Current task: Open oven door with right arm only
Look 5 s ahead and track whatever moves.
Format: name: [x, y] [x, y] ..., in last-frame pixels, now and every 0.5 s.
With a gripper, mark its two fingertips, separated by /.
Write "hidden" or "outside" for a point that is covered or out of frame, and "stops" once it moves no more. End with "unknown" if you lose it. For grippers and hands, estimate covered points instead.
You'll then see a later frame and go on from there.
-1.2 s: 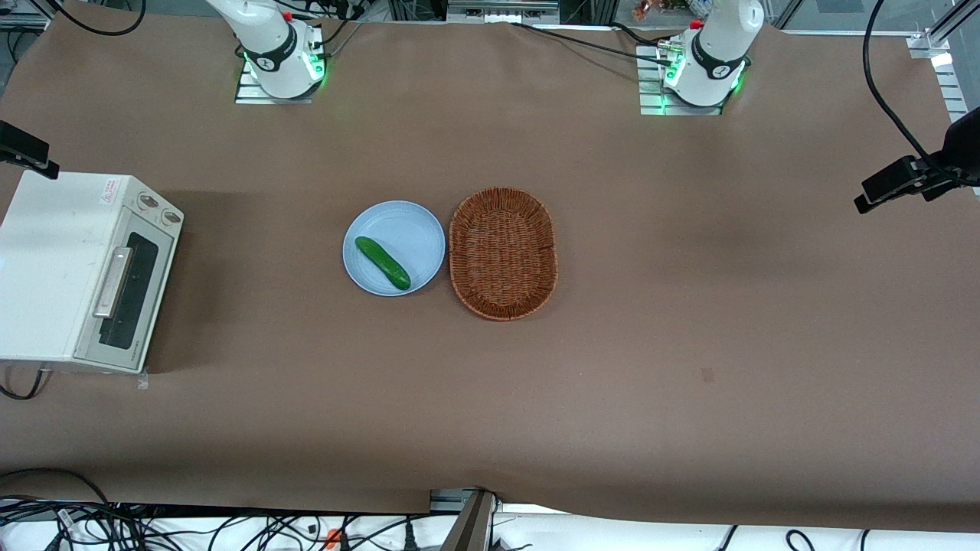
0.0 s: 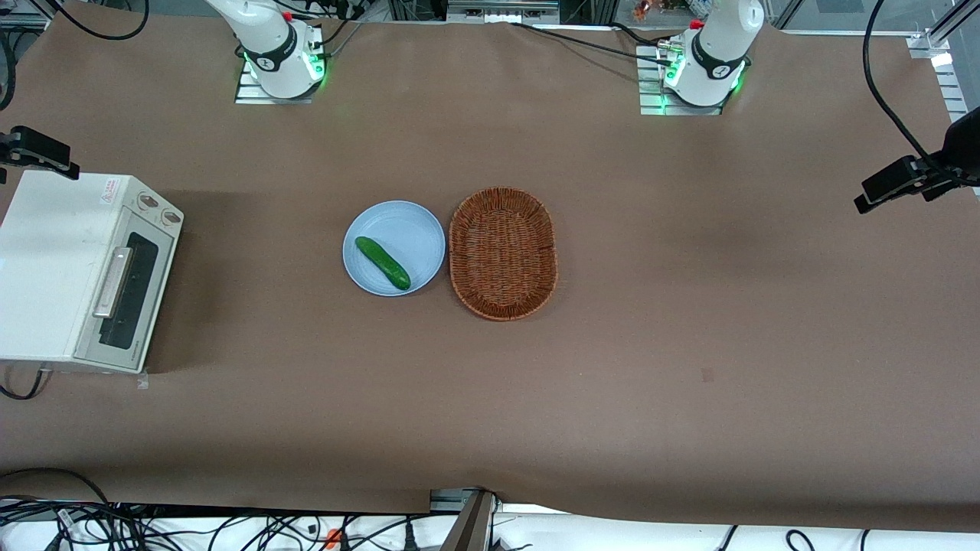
toaster oven door: [129, 291] [129, 291] [129, 291] [129, 291] [129, 291] [129, 291] [132, 291] [143, 293] [155, 295] [171, 298] [185, 301]
gripper: [10, 178]/[76, 174] [56, 183]/[118, 176] [97, 207]/[154, 199] [154, 233]/[163, 231] [144, 259]/[145, 259] [106, 267]/[107, 267] [106, 271]/[107, 271] [111, 272]/[111, 272] [169, 281]/[169, 281] [210, 292]/[211, 292] [231, 300]/[231, 300]

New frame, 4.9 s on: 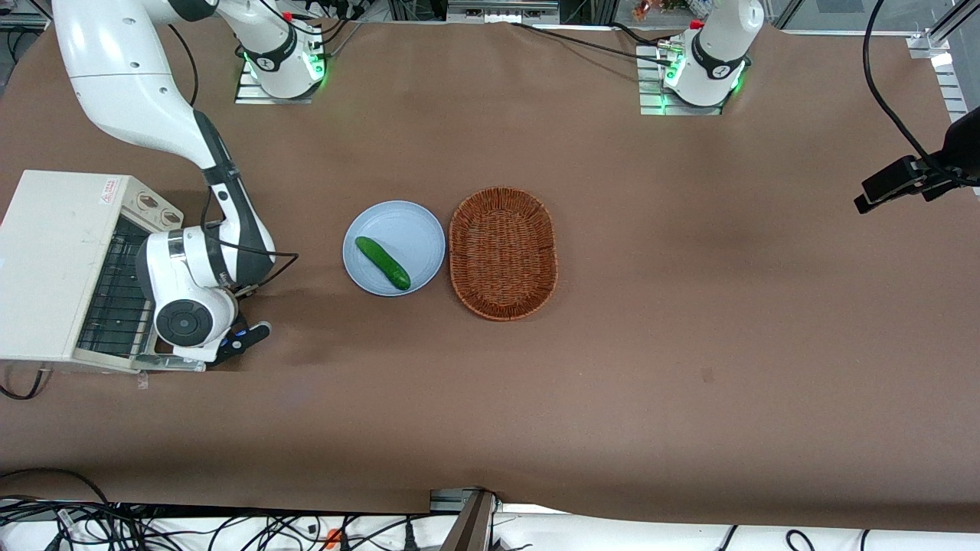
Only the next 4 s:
gripper: [227, 299]/[228, 298] [235, 301]/[235, 301] [246, 286]/[246, 286] [229, 284]/[230, 284] [176, 257]/[176, 257] [105, 184]/[105, 184] [58, 168]/[86, 164] [22, 181]/[93, 174] [15, 186]/[88, 181]

